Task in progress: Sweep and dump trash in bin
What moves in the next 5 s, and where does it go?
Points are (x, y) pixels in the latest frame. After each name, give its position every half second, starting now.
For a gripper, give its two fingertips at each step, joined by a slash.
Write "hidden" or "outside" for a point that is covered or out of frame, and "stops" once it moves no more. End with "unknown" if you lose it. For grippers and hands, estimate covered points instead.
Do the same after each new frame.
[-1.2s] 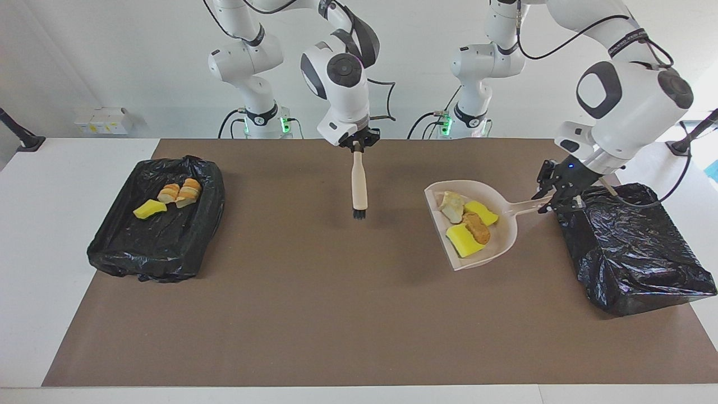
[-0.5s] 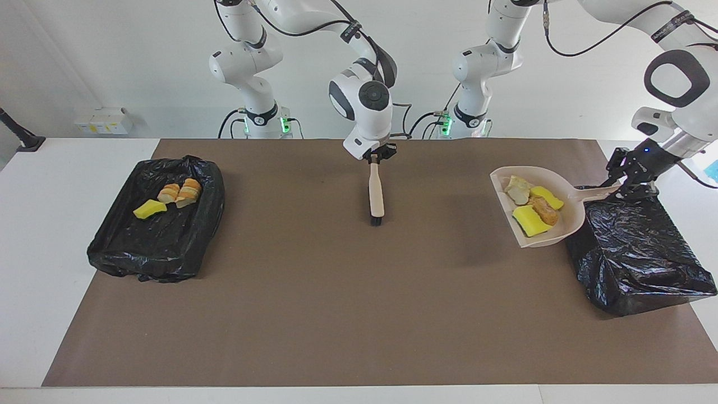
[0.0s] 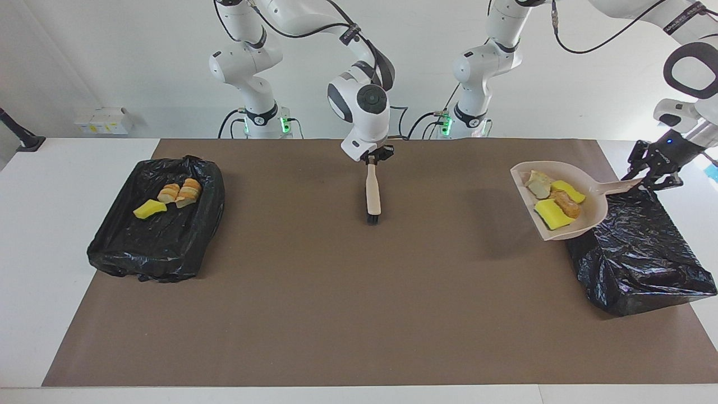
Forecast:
beige dustpan: (564, 199) (637, 216) (674, 226) (684, 220) (701, 203) (657, 223) (579, 243) (525, 268) (484, 277) (409, 284) (386, 276)
notched yellow sponge piece: (552, 214) (622, 233) (646, 251) (634, 260) (637, 259) hidden (637, 259) stops
yellow sponge piece: (568, 191) (641, 207) (675, 215) (663, 221) (667, 234) hidden (669, 233) stops
golden-brown bread piece: (564, 203) (636, 221) (662, 233) (634, 241) (644, 249) hidden (645, 249) stops
pale bread chunk: (537, 184) (607, 202) (632, 212) (617, 221) (626, 222) hidden hidden (627, 222) stops
robot's left gripper: (675, 178)/(682, 188) (709, 190)/(717, 200) outside outside outside outside (646, 198)/(655, 208) (550, 213)/(561, 219) (462, 223)/(474, 225) (391, 228)/(402, 228) (374, 222)/(385, 222)
robot's right gripper: (366, 164)/(375, 164) (359, 165)/(386, 165) (319, 194)/(350, 197) (259, 206)/(291, 213) (200, 180)/(238, 187) (156, 152)/(195, 162) (134, 140)/(172, 151) (119, 140)/(156, 148) (166, 127)/(205, 130) (145, 142)/(184, 146) (146, 142)/(186, 146)

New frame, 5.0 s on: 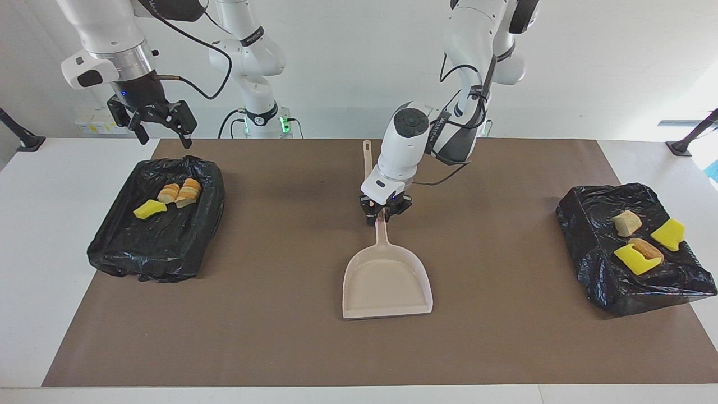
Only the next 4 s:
robot's left gripper: (374, 222)/(385, 222) (371, 224)/(394, 223) (401, 232)/(431, 228) (472, 235)/(504, 234) (527, 207)/(561, 209) (541, 171)/(579, 175) (550, 151)/(589, 154) (551, 146)/(590, 150) (552, 142)/(591, 146)

